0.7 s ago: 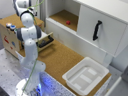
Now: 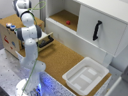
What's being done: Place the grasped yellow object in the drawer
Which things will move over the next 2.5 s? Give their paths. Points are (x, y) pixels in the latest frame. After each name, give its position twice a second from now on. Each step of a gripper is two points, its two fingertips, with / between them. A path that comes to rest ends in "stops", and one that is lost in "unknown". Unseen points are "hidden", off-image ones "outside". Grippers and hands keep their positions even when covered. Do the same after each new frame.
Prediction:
gripper: (30, 22)/(24, 20) (29, 24)/(24, 21) (29, 25)/(24, 23) (28, 25)/(25, 23) (29, 23)/(28, 22) (32, 23)/(31, 22)

